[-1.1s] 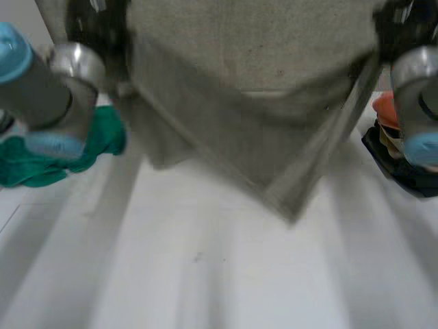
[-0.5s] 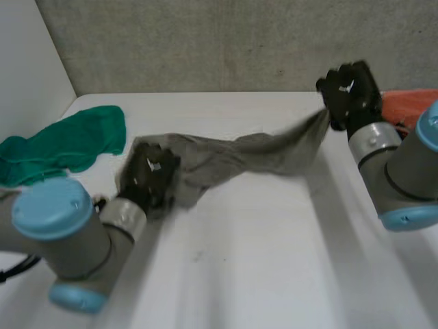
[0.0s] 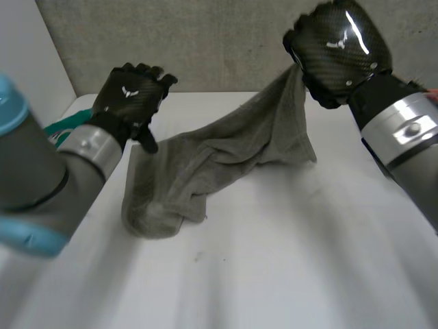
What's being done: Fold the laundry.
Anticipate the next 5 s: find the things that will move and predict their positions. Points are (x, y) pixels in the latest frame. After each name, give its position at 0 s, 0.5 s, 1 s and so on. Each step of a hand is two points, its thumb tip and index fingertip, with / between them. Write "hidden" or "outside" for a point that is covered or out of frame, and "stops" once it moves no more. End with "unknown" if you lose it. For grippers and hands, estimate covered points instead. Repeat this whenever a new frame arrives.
grey-brown towel: (219, 156) (221, 173) (225, 143) (232, 71) (224, 164) (223, 167) (224, 166) (224, 164) (223, 161) (225, 167) (229, 177)
left robot hand: (153, 150)/(174, 81) (155, 131)/(170, 92) (157, 117)/(166, 101) outside (149, 195)/(160, 173) (136, 206)/(147, 180) (145, 194)/(151, 180) (139, 175)/(145, 162) (132, 156)/(139, 143) (126, 147)/(132, 135) (119, 144)/(126, 133)
right robot hand: (308, 84)/(296, 62) (321, 112)/(309, 95) (331, 135)/(320, 122) outside (316, 174)/(306, 160) (323, 180)/(313, 167) (321, 185)/(310, 171) (319, 193)/(309, 171) (317, 200)/(309, 171) (331, 184)/(322, 158) (355, 154)/(344, 135)

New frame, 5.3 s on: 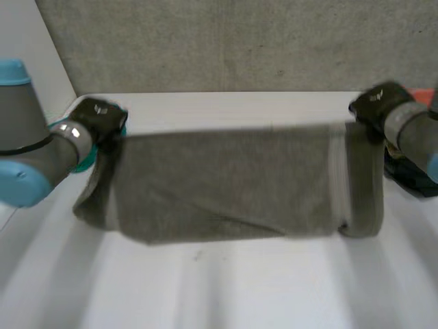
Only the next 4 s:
grey-brown towel: (231, 183) (230, 94) (218, 148) (220, 168) (231, 197) (236, 195) (236, 188) (263, 194) (307, 204)
left robot hand: (115, 143)/(123, 132) (112, 107)/(118, 92) (116, 175)/(122, 161) (97, 208)/(106, 193) (101, 205)/(112, 192) (133, 163)/(145, 143) (136, 161)/(152, 116) (128, 168)/(147, 108) (123, 169)/(142, 108)
right robot hand: (370, 135)/(357, 121) (362, 85)/(355, 69) (338, 160)/(330, 148) (351, 196)/(341, 183) (369, 212)/(356, 199) (354, 166)/(344, 145) (358, 197)/(342, 160) outside outside

